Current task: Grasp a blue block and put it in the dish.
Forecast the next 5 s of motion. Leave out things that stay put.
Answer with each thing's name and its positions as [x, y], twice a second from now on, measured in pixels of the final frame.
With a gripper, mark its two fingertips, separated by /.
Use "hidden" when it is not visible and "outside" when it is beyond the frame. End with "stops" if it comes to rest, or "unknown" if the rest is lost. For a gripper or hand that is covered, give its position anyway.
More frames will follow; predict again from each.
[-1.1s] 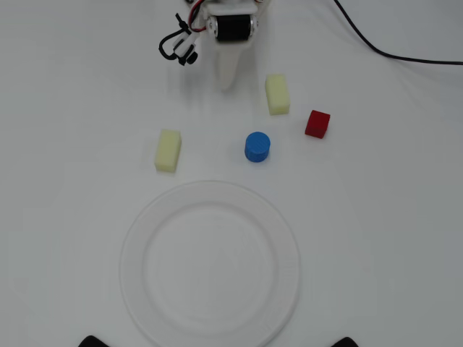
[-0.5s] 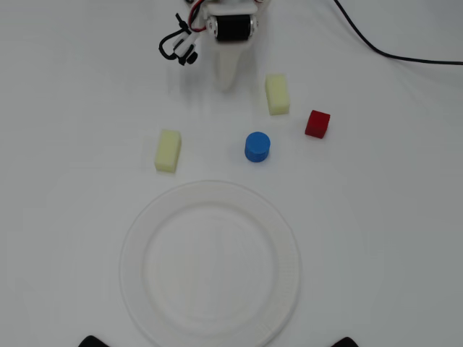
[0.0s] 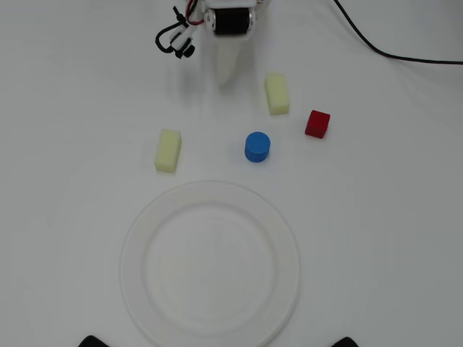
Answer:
blue cylindrical block: [257, 147] [257, 147] [257, 147] [256, 146] [255, 143] [238, 145] [204, 176] [194, 215] [200, 218] [206, 215] [208, 213]
gripper: [224, 72]/[224, 72] [237, 79]/[245, 112] [248, 111]/[261, 163] [251, 126]/[263, 169] [252, 133]/[256, 144] [240, 140]/[244, 146] [195, 182]/[198, 188] [196, 225]/[198, 233] [205, 213]/[213, 241] [210, 175]/[228, 233] [219, 88]/[240, 129]

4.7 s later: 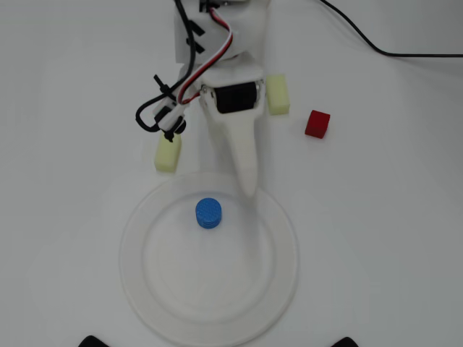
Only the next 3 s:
gripper: [219, 145]/[242, 204] [210, 76]/[224, 108] [217, 86]/[224, 118] [220, 80]/[220, 82] stops

